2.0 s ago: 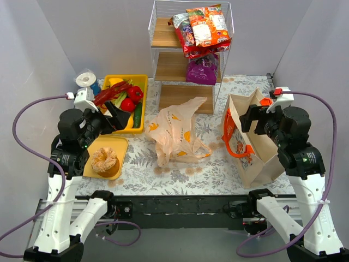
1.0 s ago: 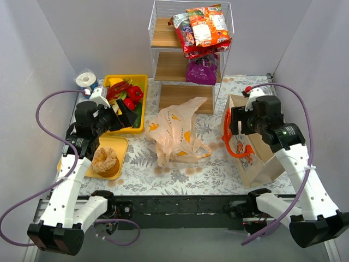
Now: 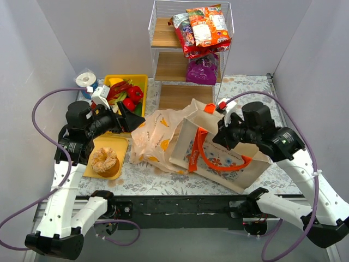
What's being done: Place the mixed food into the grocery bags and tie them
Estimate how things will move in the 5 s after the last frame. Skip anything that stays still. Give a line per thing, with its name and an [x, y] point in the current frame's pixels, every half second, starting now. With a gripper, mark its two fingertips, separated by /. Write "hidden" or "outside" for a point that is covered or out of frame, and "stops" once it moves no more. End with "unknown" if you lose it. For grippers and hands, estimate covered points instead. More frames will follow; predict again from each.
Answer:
beige tote bag with orange handles: [218, 147] [201, 151] [199, 149] stops
orange snack bag: [208, 26] [208, 26] [208, 26] [208, 26] [208, 26] [208, 25] [208, 24] [209, 24] [206, 27] [210, 81] [205, 93]
robot's left gripper: [130, 119]/[145, 118] [151, 125]/[163, 125] [162, 128]/[176, 130] [169, 128]/[170, 129] stops
robot's right gripper: [212, 139]/[212, 139] [184, 151]/[184, 151] [181, 152]/[181, 152] [184, 97]/[204, 82] [191, 44]/[209, 36] [194, 40]/[207, 34] [194, 48]/[210, 38] [202, 42]/[202, 42] [209, 34]/[209, 34] [221, 52]/[221, 52] [208, 103]/[208, 103]

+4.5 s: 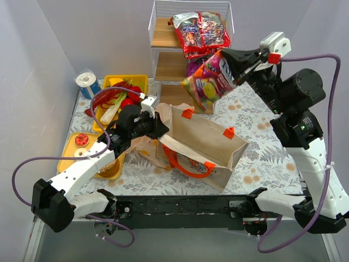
orange snack bag: [210, 80] [205, 92] [200, 104] [200, 124] [205, 150] stops
red snack bag: [200, 34] [200, 34] [200, 34] [200, 34] [200, 34] [200, 34] [200, 33] [191, 31] [196, 69] [200, 112] [195, 126]
robot's right gripper: [223, 49]/[223, 49] [208, 102]/[208, 102] [210, 96]/[210, 96] [201, 114]/[202, 113] [189, 75]/[207, 59] [178, 60]/[195, 45] [182, 48]/[191, 42] [189, 27]/[189, 27] [214, 42]/[214, 42] [198, 101]/[198, 101] [200, 104]/[200, 104]

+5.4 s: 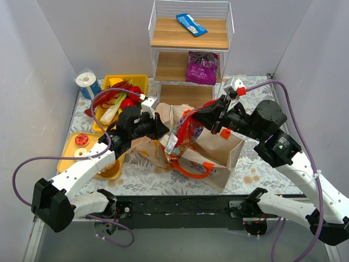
beige tote bag with orange handles: [200, 147] [201, 147] [199, 149] [197, 150] [197, 150] [197, 150] [200, 138] [203, 140] [202, 147] [200, 151] [200, 151]
orange snack bag: hidden [207, 150] hidden hidden [206, 153] [206, 153] [211, 145] hidden [210, 157] stops
red snack bag: [187, 133] [200, 135] [197, 142] [196, 146] [197, 146] [198, 146] [199, 133] [202, 131] [199, 140] [194, 147] [194, 147]
robot's left gripper: [168, 129]/[169, 129] [168, 129]/[169, 129] [170, 133]/[171, 134] [168, 133]/[169, 133] [168, 133]/[169, 133] [168, 133]/[169, 133] [170, 120]/[171, 120] [168, 134]/[169, 134] [161, 135]/[173, 137] [164, 119]/[179, 124] [172, 124]/[175, 125]
robot's right gripper: [189, 112]/[189, 112] [211, 118]/[211, 118] [187, 141]/[187, 141] [185, 149]/[202, 143] [218, 147]/[236, 147] [215, 149]/[218, 149] [234, 130]/[234, 130] [244, 136]/[244, 136] [244, 128]/[265, 130] [208, 100]/[233, 95] [186, 89]/[205, 82]

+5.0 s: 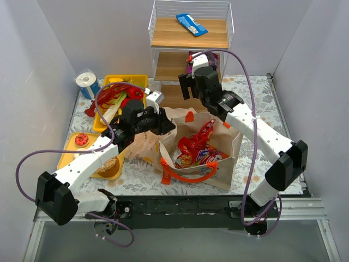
beige tote bag with orange handles: [200, 151] [200, 151] [200, 151] [199, 152] [199, 152] [198, 153] [198, 152] [202, 152] [222, 153] [231, 150] [227, 147]
orange snack bag: [210, 157] [210, 157] [210, 158] [210, 159] [209, 161] [207, 162] [208, 161] [211, 160] [222, 154] [226, 150] [224, 149]
red snack bag: [194, 147] [194, 148] [193, 149] [192, 152] [191, 154] [189, 157] [189, 156] [193, 154] [212, 148] [218, 140] [212, 140]
purple snack bag: [202, 68] [203, 68] [197, 71] [185, 109] [183, 134] [181, 144] [182, 146] [189, 145] [219, 143] [238, 138] [228, 133]
robot's left gripper: [172, 125]/[175, 126] [173, 125]/[173, 126] [171, 126]/[172, 126] [169, 125]/[169, 126] [167, 126]/[168, 126] [166, 127]/[167, 127] [165, 128]/[166, 129] [186, 127]/[187, 127] [223, 120]/[224, 121] [244, 112]/[245, 112] [214, 90]/[230, 100]
robot's right gripper: [186, 87]/[205, 81] [187, 79]/[204, 72] [200, 75]/[200, 75] [193, 113]/[193, 113] [198, 141]/[198, 141] [195, 157]/[195, 157] [183, 158]/[191, 153] [194, 151]/[210, 146] [221, 141]/[240, 143] [234, 125]/[255, 127] [215, 131]/[231, 123]

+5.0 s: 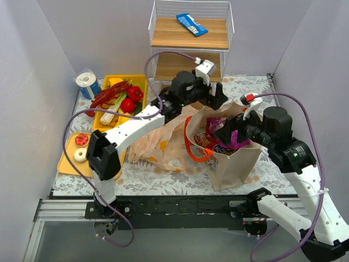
beige tote bag with orange handles: [226, 146] [232, 145] [233, 145] [247, 141] [268, 140] [276, 141] stops
pale orange plastic bag: [161, 138] [161, 138] [161, 138] [161, 138] [161, 138] [161, 138] [163, 138] [164, 139] [171, 135] [175, 136] [176, 131]
red snack bag: [212, 140] [217, 135] [221, 133] hidden hidden hidden [260, 133] [260, 133] hidden hidden hidden
purple snack bag: [227, 133] [229, 130] [230, 129] [247, 127] [270, 126] [279, 128] stops
robot's left gripper: [211, 88]/[227, 98] [154, 88]/[172, 90] [141, 105]/[158, 105] [142, 104]/[158, 104] [142, 104]/[158, 104] [154, 111]/[172, 116] [156, 124]/[175, 132] [156, 133]/[169, 140] [167, 127]/[168, 127] [169, 122]/[170, 122] [165, 117]/[166, 117]
robot's right gripper: [214, 131]/[230, 123] [186, 149]/[200, 137] [198, 150]/[203, 147] [221, 141]/[221, 141] [248, 140]/[248, 140] [246, 137]/[255, 135] [239, 107]/[259, 104] [229, 111]/[247, 109] [208, 127]/[221, 123] [201, 140]/[213, 135] [203, 139]/[216, 137]

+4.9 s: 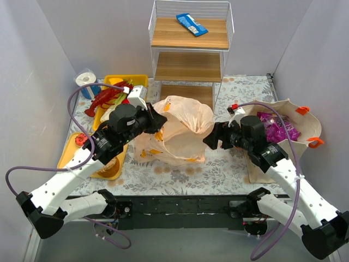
pale orange plastic bag: [176, 131] [177, 131] [186, 129] [184, 127] [182, 129] [183, 130] [186, 124] [189, 124] [191, 128] [190, 131] [182, 135]
robot's left gripper: [166, 118]/[167, 118] [167, 118]/[168, 118] [156, 129]/[173, 130] [161, 122]/[177, 133] [163, 101]/[181, 118] [175, 103]/[183, 114] [177, 110]/[178, 111] [157, 94]/[174, 113] [176, 108]/[191, 123] [176, 122]/[177, 123] [164, 115]/[165, 115]
robot's right gripper: [203, 139]/[216, 137] [197, 141]/[208, 139] [204, 126]/[204, 126] [207, 132]/[207, 132] [206, 132]/[206, 132] [205, 134]/[205, 134] [205, 128]/[205, 128] [204, 118]/[204, 118] [204, 120]/[204, 120] [200, 123]/[203, 121] [204, 138]/[217, 131]

